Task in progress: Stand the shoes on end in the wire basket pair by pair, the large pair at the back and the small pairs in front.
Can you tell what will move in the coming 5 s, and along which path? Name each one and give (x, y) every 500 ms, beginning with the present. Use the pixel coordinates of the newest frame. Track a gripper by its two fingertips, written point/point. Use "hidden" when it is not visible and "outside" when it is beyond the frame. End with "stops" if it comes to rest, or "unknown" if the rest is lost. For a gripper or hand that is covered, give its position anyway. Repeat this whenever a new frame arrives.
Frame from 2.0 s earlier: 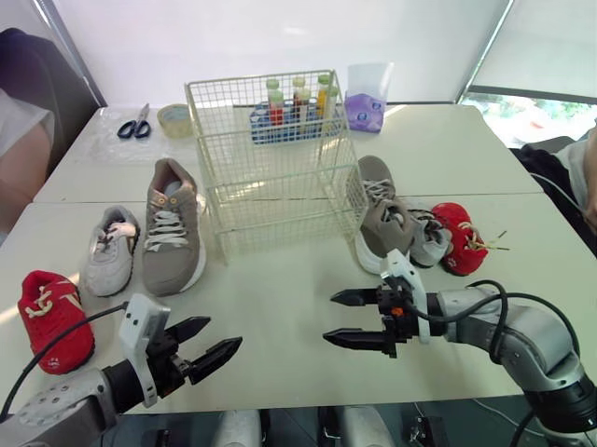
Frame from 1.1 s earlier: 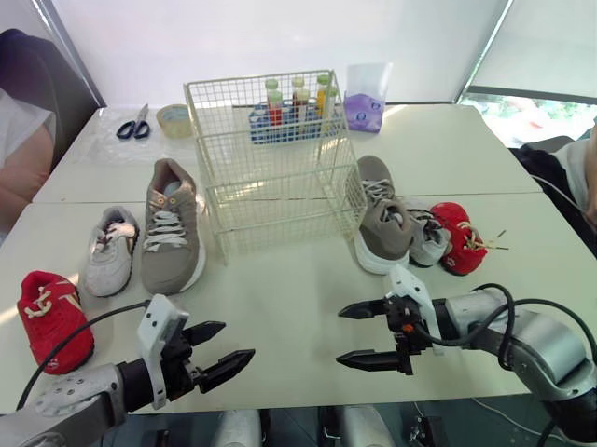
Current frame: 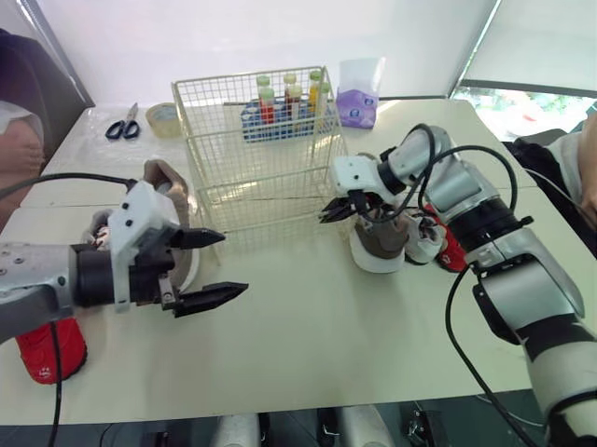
wire basket: (263, 157) (260, 171) (258, 177) stops
large grey sneaker: (376, 215) (374, 214) (372, 214) (371, 215) (370, 217) (372, 217) (366, 216) (381, 184) (419, 48) (284, 27) (205, 103)
large grey sneaker: (167, 231) (165, 232) (164, 232) (164, 233) (164, 234) (164, 234) (160, 236) stops
small white sneaker: (421, 234) (419, 233) (419, 233) (418, 233) (416, 234) (416, 234) (412, 232) (409, 228) (401, 214) (393, 216) (395, 216)
left gripper: (226, 237)/(249, 285) (230, 229)/(254, 276) (233, 227)/(258, 271) (227, 240)/(257, 274) (216, 260)/(256, 280) (226, 273)/(268, 288) (232, 265)/(274, 280) (231, 267)/(271, 281) (212, 264)/(244, 276) (91, 153)/(109, 159) (58, 71)/(59, 88)
right gripper: (322, 211)/(319, 222) (313, 226)/(310, 237) (305, 226)/(305, 251) (347, 213)/(335, 238) (420, 198)/(385, 208) (409, 210)/(372, 220) (392, 220)/(366, 229) (402, 185)/(393, 188) (463, 46)/(451, 51) (374, 11)/(360, 16) (319, 60)/(314, 89)

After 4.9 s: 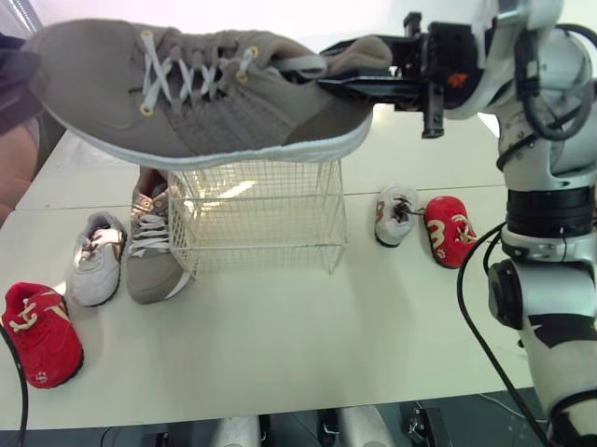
large grey sneaker: (205, 96) (205, 133) (177, 45) (257, 33) (263, 47) (312, 8) (297, 37) (289, 76) (295, 110) stops
left gripper: (39, 58)/(45, 75) (133, 123)/(117, 140) (103, 61)/(107, 84) (203, 58)/(201, 79) (213, 82)/(211, 99) (224, 143)/(253, 154) (214, 194)/(250, 213) (219, 206)/(253, 223) (212, 207)/(245, 223) (145, 170)/(186, 173) (111, 186)/(151, 191)
right gripper: (322, 54)/(316, 82) (310, 85)/(307, 115) (431, 56)/(419, 51) (322, 58)/(313, 39) (319, 28)/(312, 6) (368, 5)/(355, 1) (328, 2)/(312, 22) (312, 63)/(299, 96) (347, 38)/(324, 76) (403, 41)/(378, 75) (341, 167)/(337, 218)

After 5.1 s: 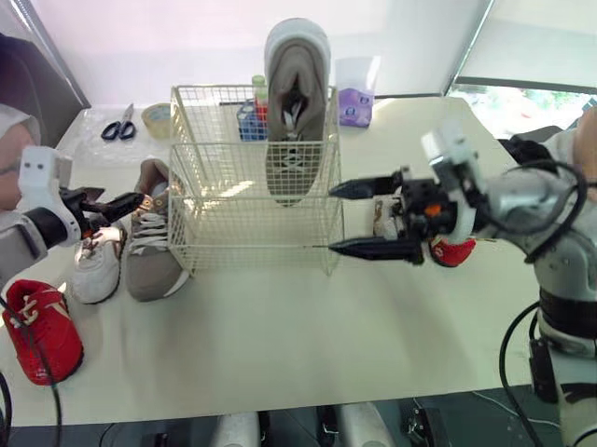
wire basket: (255, 179) (255, 179) (257, 179) (263, 176) (271, 177) stops
large grey sneaker: (297, 110) (297, 110) (297, 110) (305, 108) (312, 111) (311, 111) (313, 112) (315, 112) stops
large grey sneaker: (157, 234) (157, 234) (157, 232) (103, 102) (191, 9) (233, 37) (230, 56) (229, 68) (227, 96) (214, 110) (219, 114)
small white sneaker: (99, 258) (99, 258) (99, 258) (100, 248) (109, 246) (106, 248) (109, 247) (109, 247) (106, 248) (105, 250) (112, 249)
left gripper: (104, 189)/(145, 195) (115, 207)/(150, 214) (143, 210)/(156, 215) (79, 93)/(101, 104) (175, 0)/(198, 0) (198, 0)/(217, 0) (193, 26)/(210, 31) (194, 51)/(221, 65) (178, 77)/(219, 100) (140, 112)/(196, 134) (223, 222)/(262, 237)
right gripper: (328, 193)/(328, 247) (333, 222)/(330, 276) (329, 235)/(332, 291) (348, 197)/(347, 251) (372, 142)/(363, 196) (387, 153)/(374, 198) (391, 180)/(378, 204) (380, 180)/(366, 206) (373, 181)/(360, 210) (382, 169)/(363, 194) (443, 193)/(401, 200)

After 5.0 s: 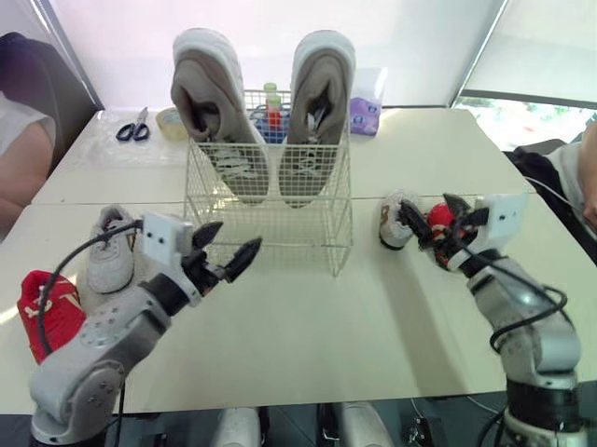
large grey sneaker: (219, 114) (221, 115) (218, 115) (215, 114) (213, 113) stops
small white sneaker: (400, 220) (400, 220) (399, 218) (365, 206) (324, 193) (282, 179) (241, 166) (203, 114) (271, 114) (267, 112) (285, 133)
small white sneaker: (112, 249) (113, 249) (111, 251) (108, 252) (106, 253) stops
left gripper: (223, 222)/(262, 237) (245, 254)/(282, 280) (248, 264)/(284, 292) (238, 244)/(265, 269) (226, 219)/(241, 239) (214, 193)/(218, 209) (202, 168)/(194, 180) (168, 118)/(168, 138) (240, 122)/(235, 140) (248, 139)/(237, 153) (241, 168)/(245, 187)
right gripper: (443, 193)/(401, 200) (422, 222)/(383, 227) (410, 225)/(382, 228) (385, 208)/(364, 221) (357, 187)/(341, 215) (329, 167)/(318, 208) (300, 146)/(295, 202) (362, 102)/(342, 127) (304, 110)/(297, 94) (304, 101)/(298, 85) (315, 112)/(308, 115)

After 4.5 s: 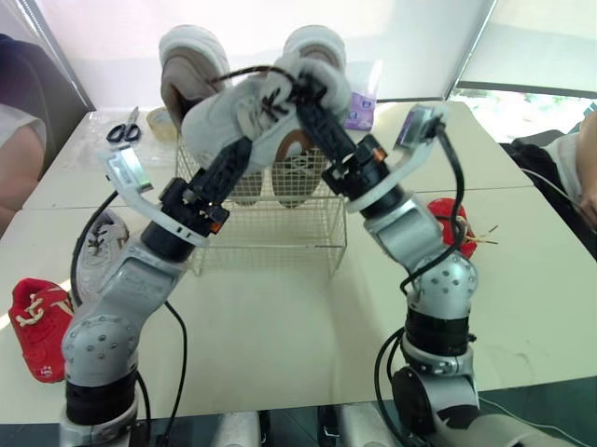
small white sneaker: (267, 112) (285, 133) (304, 155) (318, 173) (314, 177) (310, 182) (305, 182) (307, 182) (307, 182) (308, 182) (313, 182)
small white sneaker: (103, 254) (103, 254) (103, 254) (103, 254) (103, 254) (103, 254) (99, 257) (100, 255) (110, 152) (128, 68) (188, 103)
left gripper: (248, 139)/(237, 153) (241, 168)/(245, 187) (233, 198)/(252, 222) (208, 225)/(241, 247) (108, 241)/(153, 233) (7, 257)/(65, 219) (58, 244)/(88, 239) (88, 244)/(99, 247) (75, 123)/(92, 127) (74, 27)/(96, 32) (152, 91)/(171, 93)
right gripper: (304, 101)/(298, 85) (315, 112)/(308, 115) (325, 124)/(318, 146) (333, 141)/(328, 180) (330, 182)/(338, 231) (326, 223)/(348, 281) (304, 234)/(321, 293) (306, 225)/(316, 282) (329, 199)/(338, 246) (351, 178)/(357, 216) (359, 195)/(359, 229)

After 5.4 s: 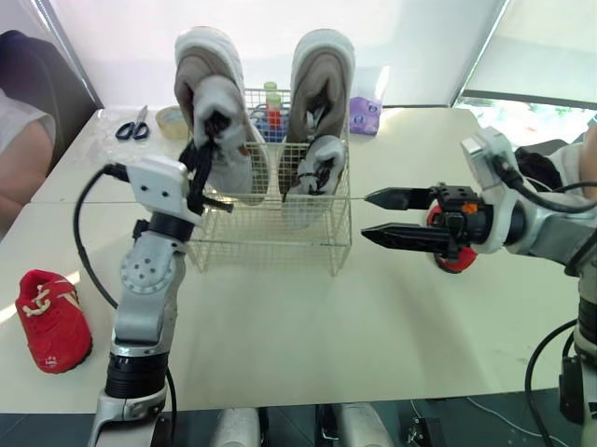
wire basket: (268, 179) (267, 179) (267, 179) (266, 179) (266, 179) (264, 180) (260, 181) (255, 180) (261, 180) stops
large grey sneaker: (317, 115) (316, 115) (316, 115) (316, 114) (316, 115) (313, 115) (306, 115) (303, 112) (311, 112) stops
large grey sneaker: (222, 112) (220, 112) (219, 112) (218, 111) (218, 112) (215, 113) (208, 114) (201, 112) (208, 111) stops
small white sneaker: (223, 140) (224, 158) (232, 178) (237, 186) (237, 187) (235, 188) (229, 188) (225, 189) (232, 187) stops
small red sneaker: (454, 237) (453, 237) (453, 237) (454, 237) (453, 237) (448, 233) (452, 207) (389, 44) (261, 71) (235, 89) (226, 89)
left gripper: (196, 139)/(211, 141) (181, 154)/(214, 162) (171, 180)/(214, 193) (243, 209)/(282, 234) (307, 230)/(340, 268) (301, 243)/(333, 283) (279, 225)/(311, 261) (186, 96)/(181, 110) (142, 54)/(144, 76) (200, 93)/(183, 110) (197, 88)/(187, 107)
right gripper: (365, 197)/(361, 232) (358, 202)/(355, 237) (356, 205)/(352, 237) (425, 193)/(399, 206) (479, 220)/(437, 216) (465, 241)/(432, 238) (471, 220)/(446, 223) (431, 43)/(415, 48) (340, 63)/(324, 97) (322, 75)/(304, 111) (340, 57)/(324, 107)

